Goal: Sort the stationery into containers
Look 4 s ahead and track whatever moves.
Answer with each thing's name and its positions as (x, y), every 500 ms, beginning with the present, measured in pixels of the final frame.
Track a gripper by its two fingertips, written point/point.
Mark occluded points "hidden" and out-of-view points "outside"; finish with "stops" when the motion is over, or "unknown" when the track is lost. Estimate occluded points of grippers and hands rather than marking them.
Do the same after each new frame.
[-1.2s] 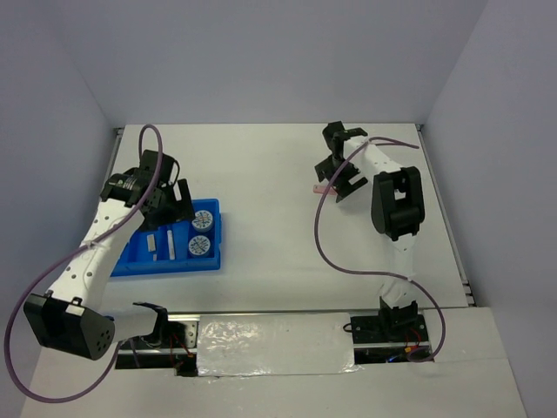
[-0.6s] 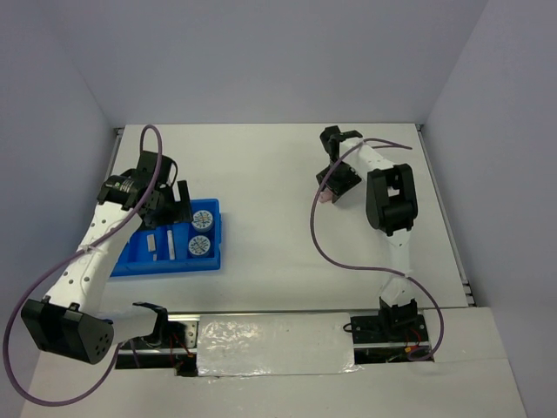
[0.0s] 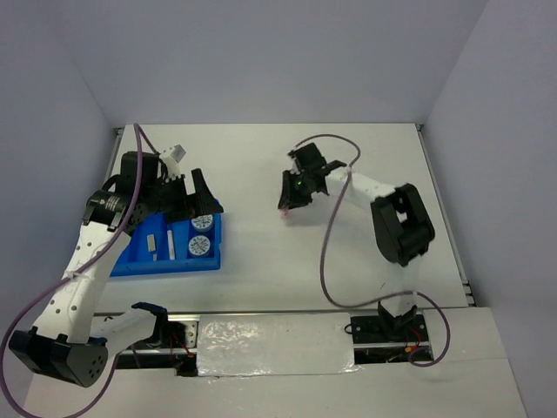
pink highlighter: (285, 211) (236, 208) (227, 204) (183, 211) (137, 223) (124, 232) stops
robot's left gripper: (197, 215)/(222, 208) (212, 203)/(230, 186) (218, 201)/(229, 190) (201, 187)/(204, 185) (108, 222)/(112, 221) (93, 225)/(120, 218) (147, 189)/(178, 178) (98, 238)/(134, 222) (68, 269)/(107, 251)
robot's right gripper: (280, 207)/(286, 207) (233, 212)/(238, 206) (223, 204)/(228, 199) (227, 207)/(246, 193) (273, 198)/(294, 184) (279, 204)/(300, 190) (331, 163)/(366, 160) (422, 224)/(457, 226) (420, 231)/(457, 232)

